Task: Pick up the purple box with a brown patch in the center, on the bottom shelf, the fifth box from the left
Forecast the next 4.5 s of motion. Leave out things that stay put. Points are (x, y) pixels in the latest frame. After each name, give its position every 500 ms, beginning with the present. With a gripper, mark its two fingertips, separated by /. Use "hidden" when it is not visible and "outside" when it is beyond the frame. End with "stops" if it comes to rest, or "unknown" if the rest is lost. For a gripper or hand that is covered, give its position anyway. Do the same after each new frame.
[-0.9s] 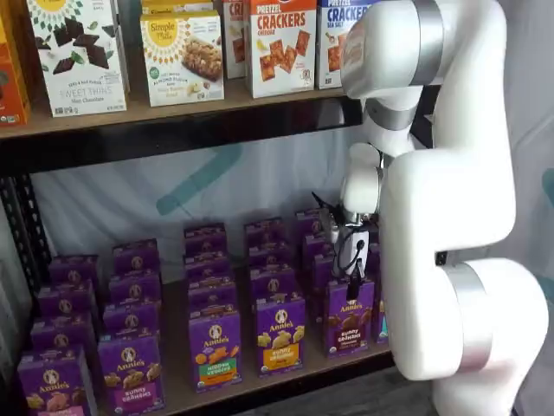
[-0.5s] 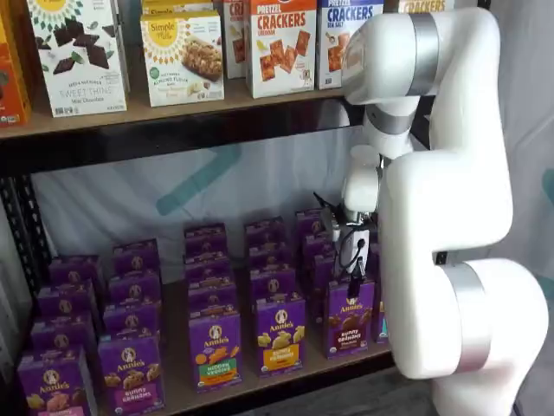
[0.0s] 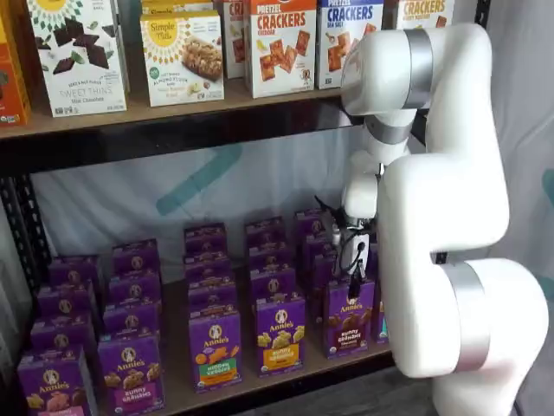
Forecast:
purple box with brown patch: (349, 318) (349, 318) (349, 318) (349, 318) (349, 318) (349, 318) (349, 318) (349, 320) (352, 327) (353, 332)
robot gripper: (354, 298)/(343, 279) (354, 302)/(343, 283) (353, 309)/(342, 290) (352, 312)/(341, 293) (350, 312)/(341, 295) (348, 310)/(342, 298) (347, 309)/(342, 300) (347, 311)/(343, 303) (348, 316)/(345, 309) (350, 320)/(346, 312)

